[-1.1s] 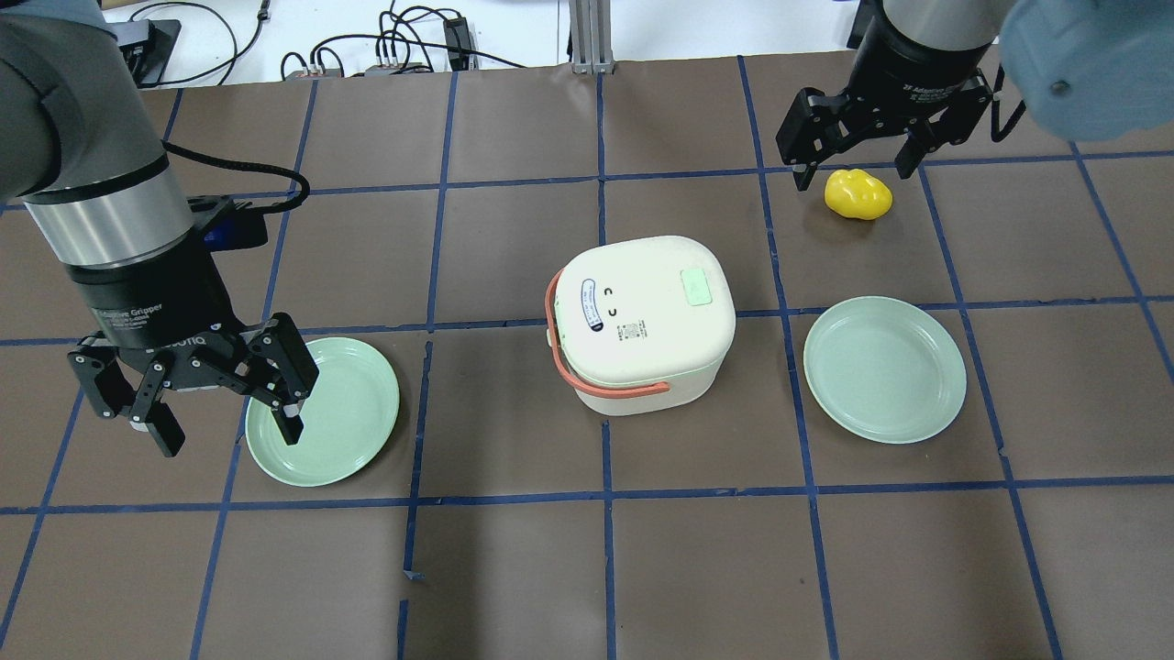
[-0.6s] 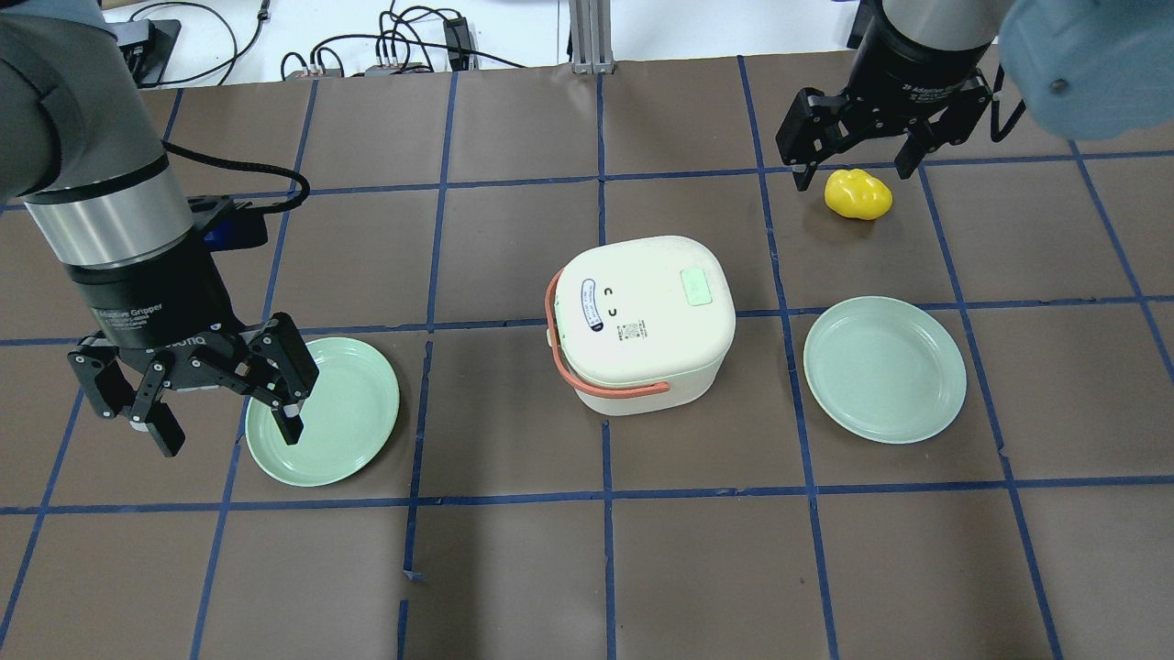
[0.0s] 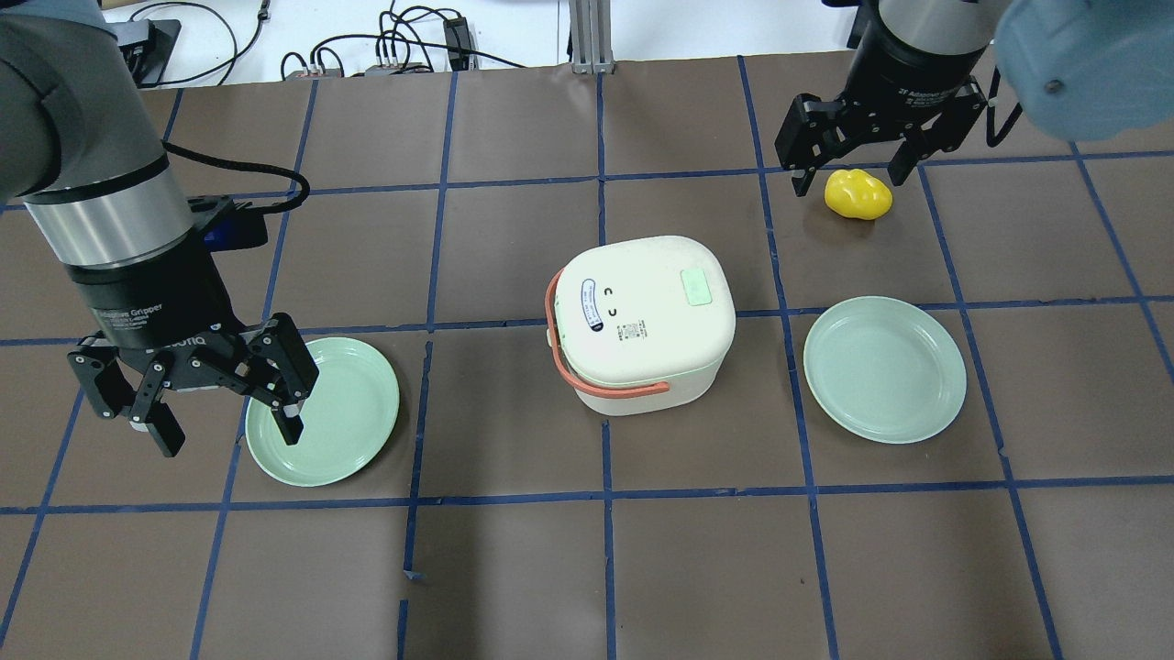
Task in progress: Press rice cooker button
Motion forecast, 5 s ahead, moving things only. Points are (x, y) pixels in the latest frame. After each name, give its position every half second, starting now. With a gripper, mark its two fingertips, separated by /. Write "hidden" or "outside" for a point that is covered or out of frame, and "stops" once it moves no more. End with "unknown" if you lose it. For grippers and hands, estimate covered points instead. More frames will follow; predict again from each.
robot's right gripper: (801, 188)/(891, 178) (790, 223)/(822, 221) (739, 262)/(740, 262) (721, 276)/(722, 276) (718, 283)/(718, 283) (710, 277)/(710, 277) (693, 273)/(693, 273) (693, 275)/(693, 275) (694, 278)/(695, 278) stops

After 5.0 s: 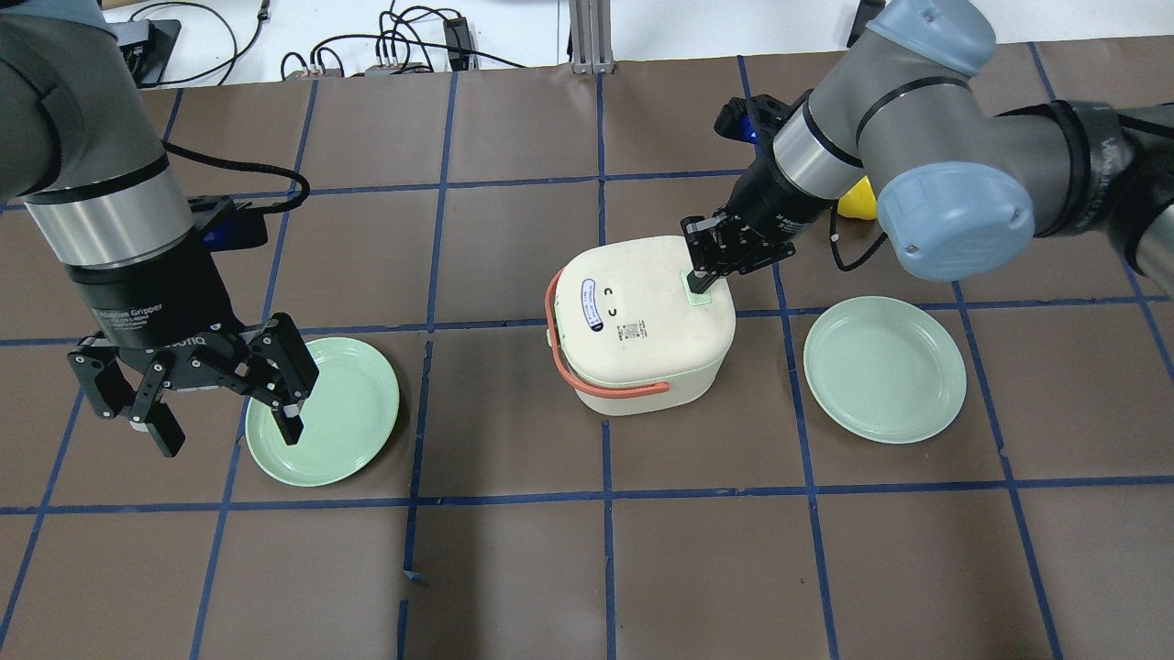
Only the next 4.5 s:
robot's right gripper: (694, 285)/(695, 285) (694, 285)/(694, 285) (693, 285)/(693, 285) (694, 279)/(696, 279) (699, 259)/(742, 259) (722, 195)/(801, 193) (757, 129)/(843, 132) (767, 122)/(857, 126) (787, 122)/(881, 123) (797, 148)/(891, 149)

